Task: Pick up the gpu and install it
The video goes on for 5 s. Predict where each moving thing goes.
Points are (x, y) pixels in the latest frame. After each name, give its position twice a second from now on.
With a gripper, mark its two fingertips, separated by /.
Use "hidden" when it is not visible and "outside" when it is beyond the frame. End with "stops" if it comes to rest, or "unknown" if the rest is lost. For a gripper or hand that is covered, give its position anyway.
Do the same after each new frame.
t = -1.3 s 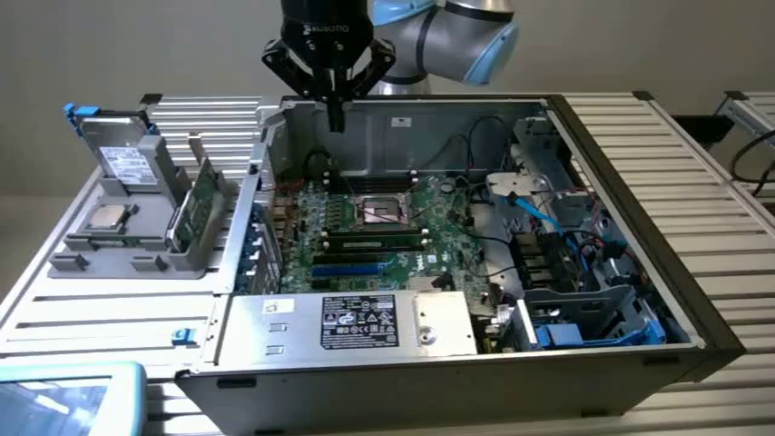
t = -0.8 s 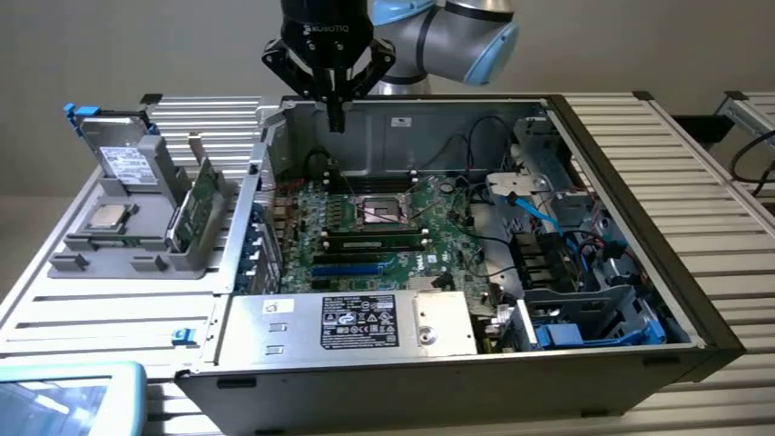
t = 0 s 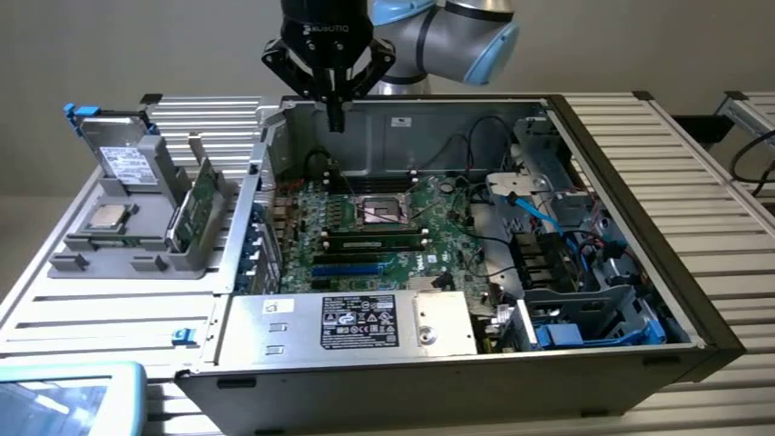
gripper: (337, 126)/(336, 126) (339, 124)/(326, 124) (330, 119)/(311, 118) (319, 115)/(294, 115) (302, 113)/(276, 112) (284, 113)/(258, 113) (271, 113)/(245, 114) (256, 116)/(230, 116) (238, 119)/(213, 119) (222, 121)/(197, 122) (206, 128)/(181, 128)

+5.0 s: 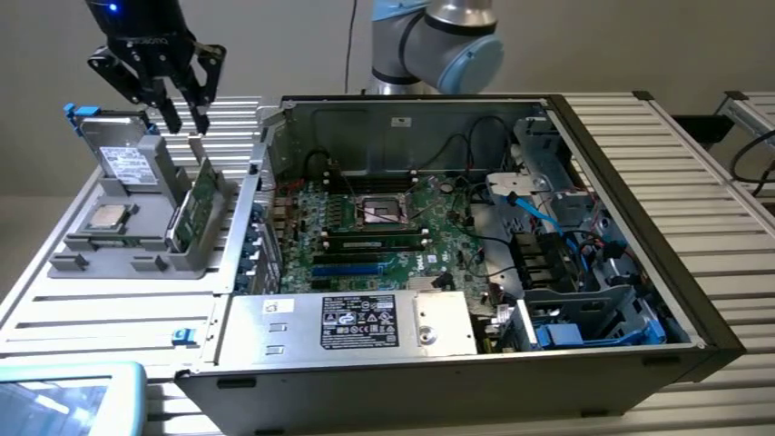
gripper: (206, 128)/(181, 128) (191, 134)/(165, 135) (179, 141)/(153, 142) (178, 147)/(153, 148) (179, 153)/(154, 155) (181, 158)/(155, 160) (180, 163)/(155, 166) (179, 169)/(155, 172) stops

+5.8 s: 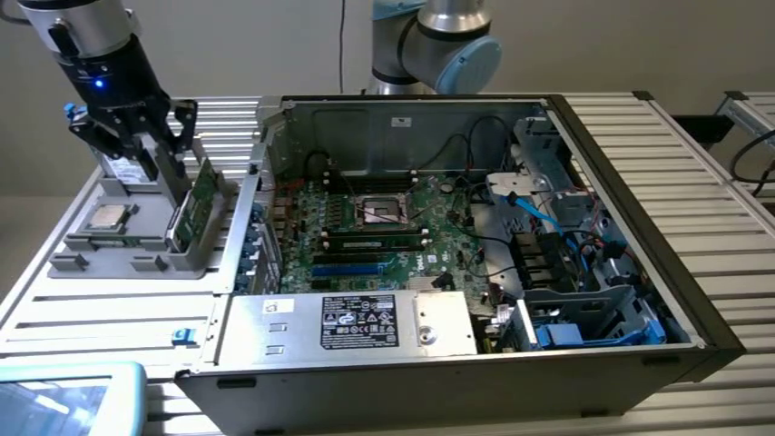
gripper: (180, 173)/(156, 176) (182, 178)/(157, 181) (184, 184)/(160, 187) (187, 189)/(163, 192) (189, 192)/(165, 195) (190, 196)/(167, 199) (192, 200)/(169, 202) (193, 203)/(170, 205) stops

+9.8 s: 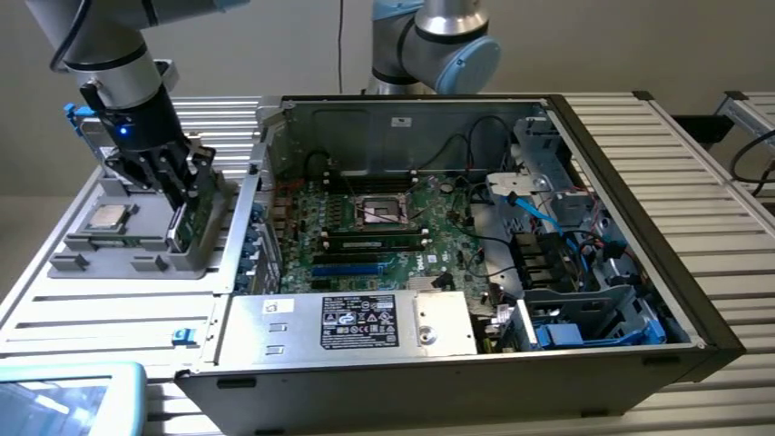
green graphics card: (193, 207) (193, 207) (193, 207) (189, 201) (183, 190) (177, 178) (172, 165) (166, 151) (159, 136) (152, 121) (144, 105)
gripper: (193, 207)/(181, 207) (193, 207)/(181, 207) (193, 207)/(181, 207) (191, 201)/(178, 201) (185, 189)/(172, 189) (179, 176)/(166, 176) (173, 163)/(159, 163) (167, 149)/(152, 149) (160, 134)/(145, 134) (153, 118)/(137, 118) (144, 101)/(128, 101)

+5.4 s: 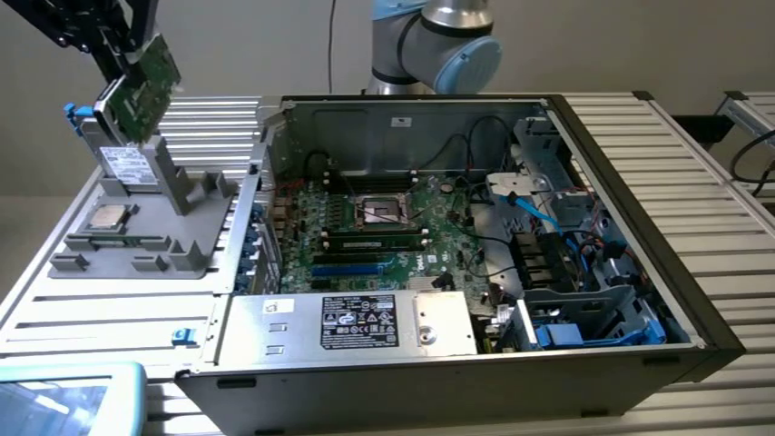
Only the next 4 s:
gripper: (137, 86)/(121, 86) (133, 77)/(116, 77) (132, 74)/(115, 74) (131, 71)/(114, 72) (131, 71)/(113, 72) (131, 70)/(112, 72) (130, 68)/(111, 71) stops

